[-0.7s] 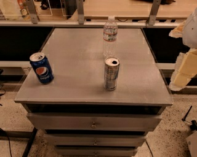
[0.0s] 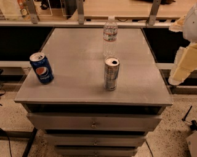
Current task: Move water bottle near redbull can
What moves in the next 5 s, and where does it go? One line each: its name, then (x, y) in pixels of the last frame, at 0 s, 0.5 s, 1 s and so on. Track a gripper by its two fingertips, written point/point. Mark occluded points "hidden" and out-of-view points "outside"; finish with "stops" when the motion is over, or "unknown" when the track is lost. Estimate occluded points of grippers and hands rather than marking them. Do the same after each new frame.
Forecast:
robot gripper: (172, 82)/(170, 29) (168, 60)/(170, 12) (156, 44)/(161, 3) (141, 35)/(149, 1) (126, 34)/(137, 3) (124, 35)/(135, 4) (118, 36)/(130, 9) (112, 39)/(124, 15) (106, 41)/(117, 20) (102, 40)/(111, 25) (102, 36)/(108, 27)

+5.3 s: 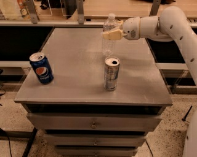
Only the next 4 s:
clear plastic water bottle: (110, 36) (115, 36) (123, 40) (131, 46) (137, 52) (139, 54) (140, 54) (141, 61) (142, 62)
robot gripper: (102, 35)/(108, 26) (107, 35)/(114, 25) (116, 40)/(122, 29) (123, 45)/(129, 33) (129, 51)/(135, 39) (131, 54)/(138, 41) (131, 55)/(138, 42) (135, 63)/(137, 41) (143, 73)/(144, 39)

